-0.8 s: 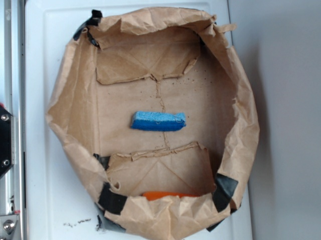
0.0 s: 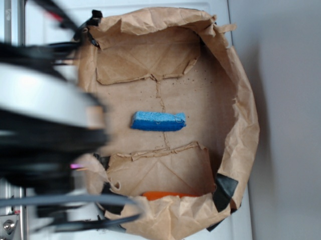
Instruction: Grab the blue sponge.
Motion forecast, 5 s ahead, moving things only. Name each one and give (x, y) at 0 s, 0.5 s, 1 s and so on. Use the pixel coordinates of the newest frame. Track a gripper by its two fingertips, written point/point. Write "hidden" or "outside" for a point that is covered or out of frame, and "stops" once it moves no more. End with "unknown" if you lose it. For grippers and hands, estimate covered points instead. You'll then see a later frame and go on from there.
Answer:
blue sponge: (159, 121) hidden hidden (159, 121) (159, 121) (158, 122) (156, 125) (152, 130) (151, 131) (153, 130) (154, 130)
black robot gripper: (53, 167)/(55, 120) (112, 160)/(114, 111) (148, 155)/(149, 105) (131, 155)/(134, 107) (144, 139)/(146, 95) (149, 135)/(151, 96) (149, 136)/(151, 99) (143, 146)/(147, 107) (144, 148)/(149, 110) (149, 150)/(152, 112) (151, 147)/(153, 116)

